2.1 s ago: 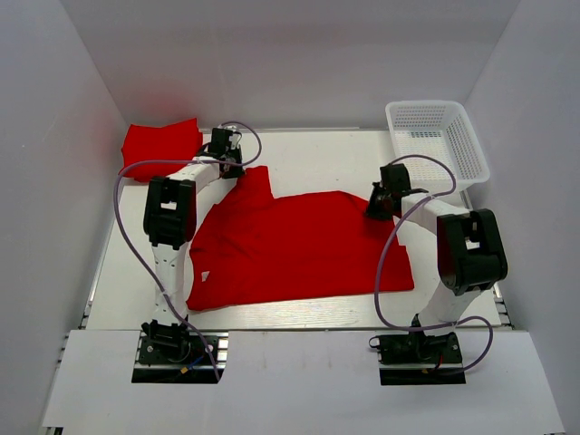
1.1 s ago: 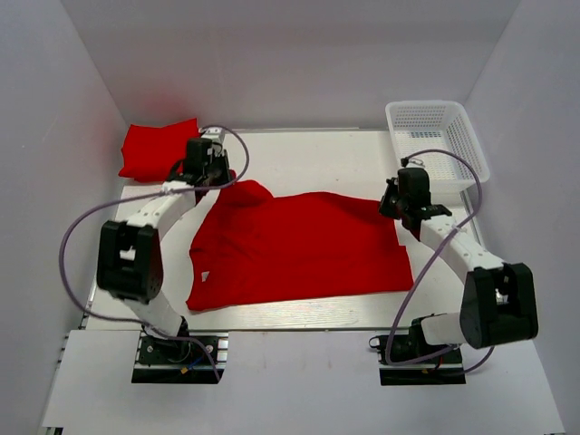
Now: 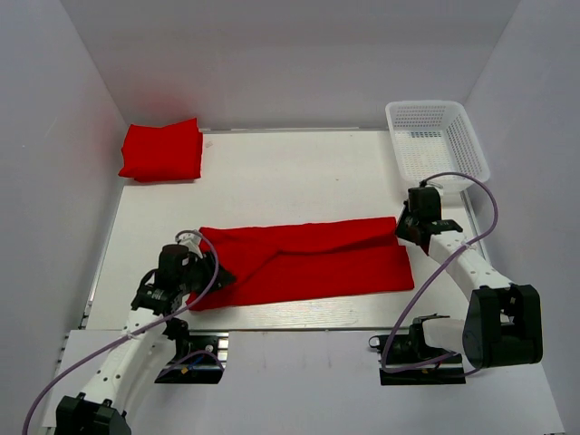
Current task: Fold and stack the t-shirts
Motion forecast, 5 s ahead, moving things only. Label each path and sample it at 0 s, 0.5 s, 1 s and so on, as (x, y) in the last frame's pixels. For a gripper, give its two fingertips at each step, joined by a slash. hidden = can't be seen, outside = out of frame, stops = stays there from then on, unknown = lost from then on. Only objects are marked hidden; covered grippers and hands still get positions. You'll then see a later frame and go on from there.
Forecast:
red t-shirt: (299, 263) (299, 263) (299, 261) (301, 247) (303, 221) (301, 220) stops
robot's left gripper: (225, 282)/(235, 278) (209, 257)/(232, 246) (230, 259)/(252, 249) (247, 199)/(270, 190) (294, 152)/(312, 149) (304, 150)/(322, 148) (284, 110)/(307, 108) (245, 182)/(270, 183) (242, 269)/(265, 268) (255, 297)/(275, 299) (270, 303)/(272, 303)
robot's right gripper: (398, 229)/(406, 233) (390, 228)/(417, 238) (356, 231)/(378, 239) (355, 256)/(375, 264) (311, 292)/(329, 290) (286, 302)/(304, 293) (291, 284)/(312, 272) (318, 275)/(343, 271) (332, 290)/(358, 292) (325, 289)/(350, 291) (336, 297)/(336, 297)

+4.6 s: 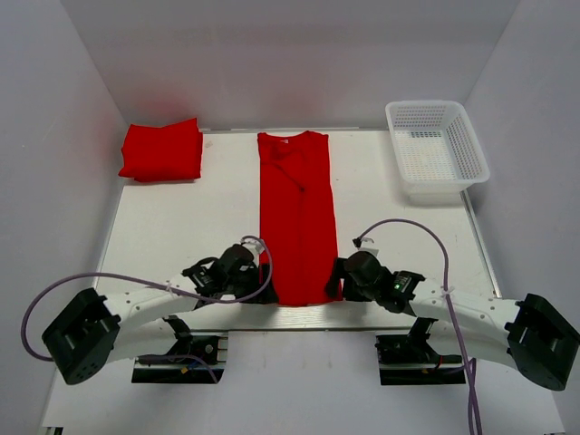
red t-shirt: (298, 220) (298, 220) (298, 216) (297, 203) (296, 190) (296, 187) (296, 184) (296, 184) (296, 184) (296, 186) (296, 204)
robot's left gripper: (261, 299)/(277, 300) (269, 303)/(269, 303) (271, 290)/(271, 290) (272, 245)/(272, 245) (268, 207)/(268, 207) (268, 194)/(268, 194) (261, 181)/(276, 179) (237, 180)/(263, 175) (244, 229)/(269, 228) (264, 230)/(270, 230) (268, 246)/(268, 246)
robot's right gripper: (325, 289)/(347, 291) (336, 297)/(336, 297) (334, 287)/(334, 287) (329, 249)/(329, 249) (331, 209)/(331, 209) (331, 193)/(331, 193) (319, 176)/(335, 177) (325, 179)/(350, 181) (327, 227)/(350, 227) (326, 230)/(334, 230) (335, 244)/(335, 244)

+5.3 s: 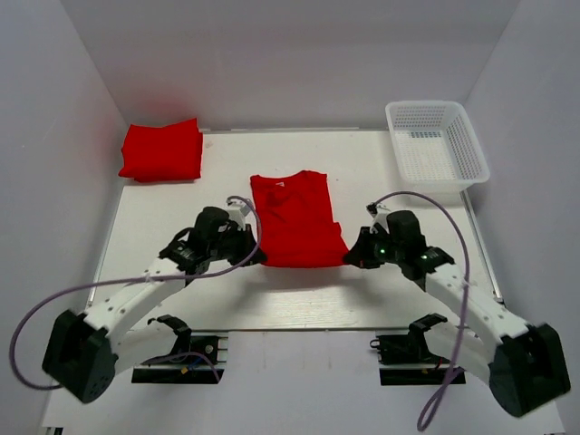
red t-shirt: (296, 221) (291, 233) (288, 227) (283, 219) (284, 215) (283, 211) stops
robot's left gripper: (266, 257)/(266, 257) (261, 256)/(261, 256) (247, 224)/(247, 224) (242, 201)/(242, 201) (249, 188)/(249, 188) (230, 175)/(254, 166) (248, 183)/(272, 177) (256, 191)/(278, 186) (251, 190)/(273, 184) (226, 172)/(253, 167) (226, 216)/(252, 211)
robot's right gripper: (344, 258)/(344, 258) (342, 252)/(342, 252) (328, 221)/(328, 221) (323, 203)/(323, 203) (325, 197)/(325, 197) (314, 171)/(330, 175) (315, 188)/(331, 189) (299, 193)/(312, 197) (297, 189)/(311, 193) (319, 172)/(340, 171) (334, 210)/(358, 210)

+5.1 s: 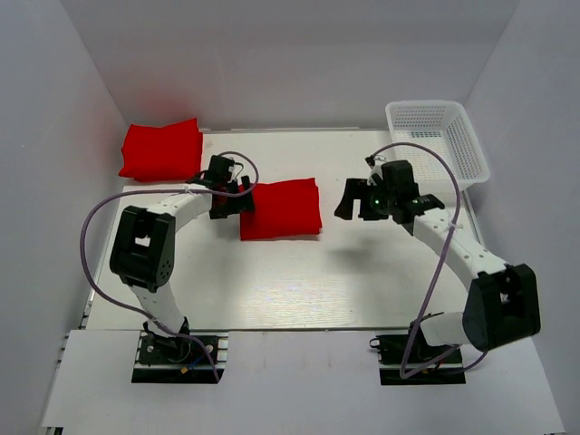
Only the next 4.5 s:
red t-shirt: (280, 209) (284, 204) (280, 200) (251, 173) (211, 130) (195, 129) (180, 141) (163, 147) stops
robot's left gripper: (228, 216)/(253, 211) (251, 205)/(256, 205) (252, 196)/(252, 196) (235, 154)/(235, 154) (210, 112)/(210, 112) (191, 99)/(191, 99) (160, 116)/(160, 116) (123, 133)/(132, 134) (111, 132)/(139, 132) (174, 147)/(202, 142)
robot's right gripper: (336, 212)/(359, 212) (345, 227)/(369, 227) (347, 226)/(372, 225) (350, 224)/(376, 224) (353, 227)/(379, 228) (354, 230)/(380, 232) (352, 229)/(378, 232) (349, 228)/(375, 231) (346, 220)/(372, 223) (350, 235)/(375, 237)

